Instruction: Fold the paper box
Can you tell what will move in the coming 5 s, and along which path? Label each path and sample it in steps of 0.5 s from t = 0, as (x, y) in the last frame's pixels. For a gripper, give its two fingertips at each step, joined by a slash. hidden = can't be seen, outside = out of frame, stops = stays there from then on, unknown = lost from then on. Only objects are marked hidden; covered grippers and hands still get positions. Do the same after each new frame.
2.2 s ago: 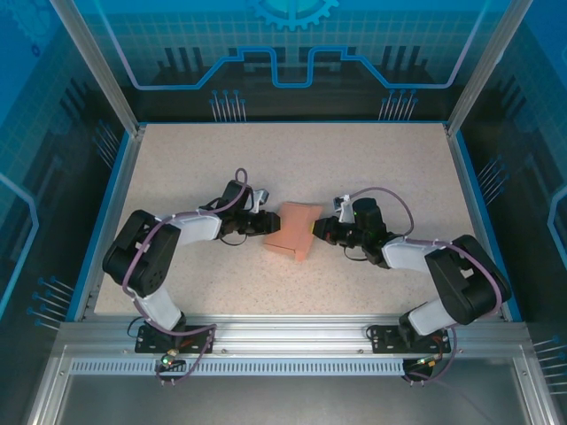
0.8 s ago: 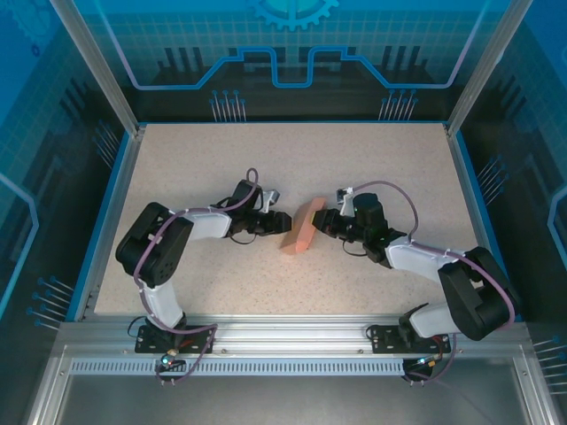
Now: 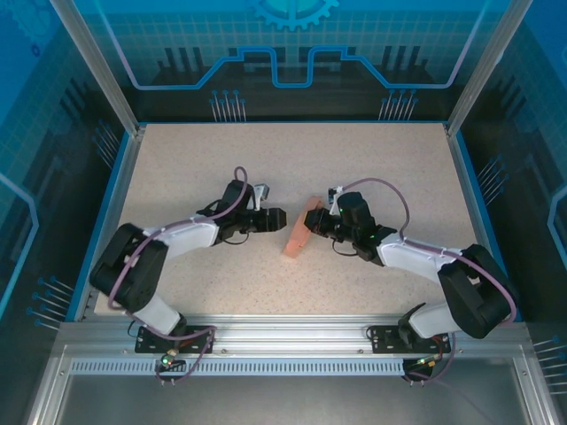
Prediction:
robot's left gripper: (269, 221)/(285, 220) (272, 229)/(293, 240) (285, 234)/(304, 249) (290, 232)/(302, 242) (289, 230)/(300, 240) (279, 224)/(288, 232) (277, 227)/(284, 237) stops
robot's right gripper: (305, 218)/(306, 219) (301, 215)/(303, 216) (301, 215)/(302, 216) (302, 214)/(304, 215) (309, 210)/(319, 212) (319, 186)/(333, 180) (317, 198)/(324, 186) (319, 202)/(322, 195) (317, 198)/(317, 198) stops

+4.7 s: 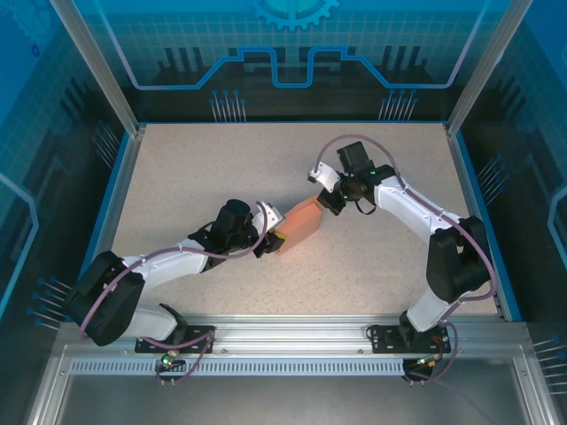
robot's left gripper: (277, 227)/(284, 236) (277, 227)/(284, 237) (279, 227)/(286, 236) (280, 227)/(286, 236) (282, 228)/(288, 237) (282, 228)/(288, 237) (283, 228)/(289, 238) (284, 227)/(290, 236) (280, 219)/(292, 235) (272, 214)/(288, 229) (269, 227)/(276, 232)
robot's right gripper: (319, 199)/(320, 199) (317, 200)/(318, 200) (320, 201)/(320, 201) (322, 203)/(322, 203) (325, 206)/(325, 206) (326, 206)/(326, 206) (327, 207)/(327, 207) stops

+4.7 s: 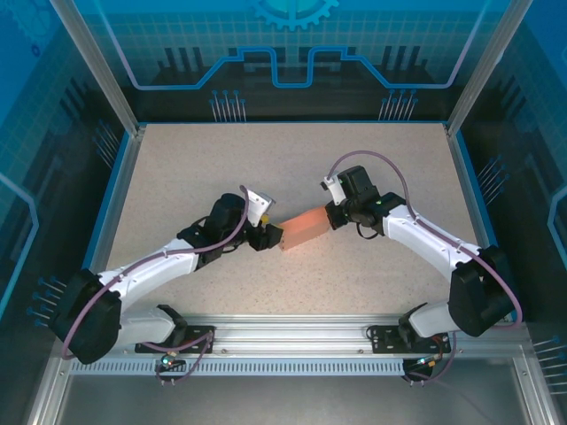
robot's left gripper: (267, 220)/(281, 230) (271, 226)/(276, 229) (273, 227)/(274, 228) (276, 223)/(278, 223) (283, 222)/(284, 222) (284, 221)/(284, 221) (284, 220)/(285, 220) (284, 219)/(285, 219) (284, 219)/(285, 219) (283, 222)/(283, 222) (275, 226)/(284, 226)

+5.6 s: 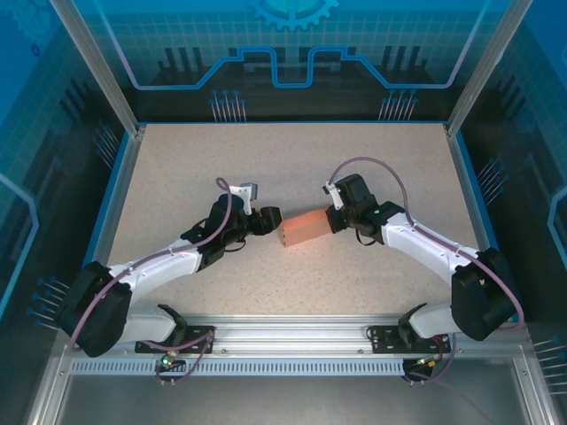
robot's left gripper: (264, 213)/(279, 212) (271, 218)/(285, 217) (272, 221)/(286, 220) (272, 221)/(286, 220) (273, 221)/(286, 220) stops
robot's right gripper: (333, 211)/(334, 211) (333, 211)/(334, 211) (334, 212)/(334, 212) (333, 214)/(342, 210) (330, 201)/(341, 197) (327, 207)/(338, 203) (328, 210)/(338, 206) (328, 210)/(339, 206) (328, 211)/(339, 208) stops

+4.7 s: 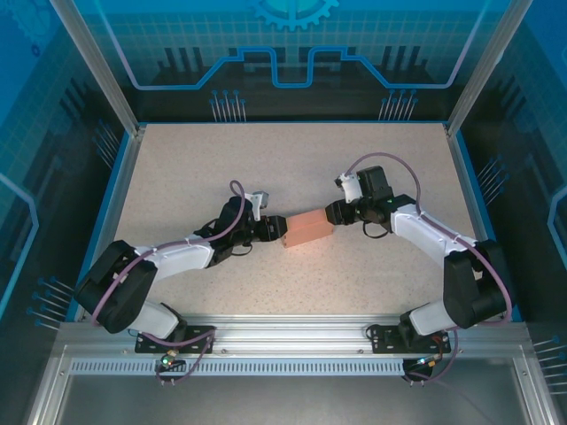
salmon pink paper box: (307, 228) (307, 228) (306, 226) (305, 224) (305, 223) (305, 223) (304, 223) (303, 223) (304, 221) (300, 192) (297, 180)
robot's left gripper: (275, 225)/(286, 224) (275, 224)/(286, 223) (269, 218)/(283, 218) (266, 217)/(282, 217) (268, 220)/(283, 220) (268, 218)/(285, 217) (274, 218)/(287, 216) (276, 218)/(287, 217) (277, 216)/(287, 214) (274, 190)/(283, 187) (272, 177)/(281, 174)
robot's right gripper: (328, 213)/(338, 210) (328, 213)/(337, 211) (329, 216)/(338, 213) (330, 215)/(342, 212) (328, 218)/(338, 215) (328, 210)/(340, 207) (326, 213)/(337, 212) (323, 216)/(333, 215) (322, 214)/(332, 213) (316, 185)/(326, 183) (312, 175)/(321, 173)

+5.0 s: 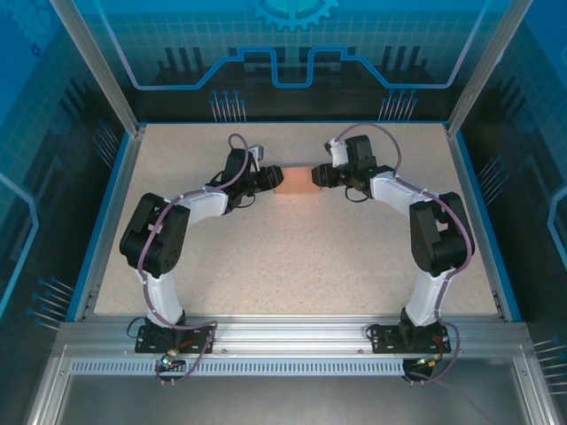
salmon pink paper box: (297, 180) (298, 184) (299, 196) stops
robot's left gripper: (272, 177)/(281, 174) (272, 183)/(282, 181) (274, 206)/(285, 204) (271, 212)/(285, 210) (251, 197)/(271, 196) (213, 188)/(243, 188) (183, 184)/(215, 182) (185, 186)/(216, 187) (190, 194)/(220, 196) stops
robot's right gripper: (312, 175)/(321, 173) (313, 184)/(323, 182) (315, 205)/(325, 204) (318, 212)/(330, 210) (332, 196)/(352, 191) (352, 187)/(385, 179) (372, 202)/(404, 198) (368, 204)/(399, 198) (366, 201)/(397, 195) (362, 207)/(391, 200) (364, 199)/(393, 193)

